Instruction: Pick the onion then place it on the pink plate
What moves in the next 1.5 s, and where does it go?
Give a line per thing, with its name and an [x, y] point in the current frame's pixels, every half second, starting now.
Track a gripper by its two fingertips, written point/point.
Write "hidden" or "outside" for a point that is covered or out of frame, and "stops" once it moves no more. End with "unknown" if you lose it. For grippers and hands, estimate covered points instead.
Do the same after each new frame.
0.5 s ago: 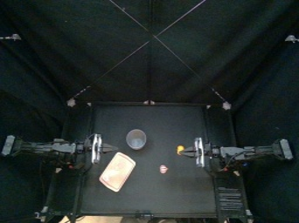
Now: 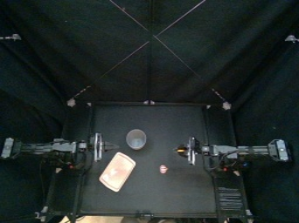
right gripper: [174, 151]/[173, 149] [167, 163]/[167, 150] [165, 173]/[164, 160] [163, 175]/[162, 162]

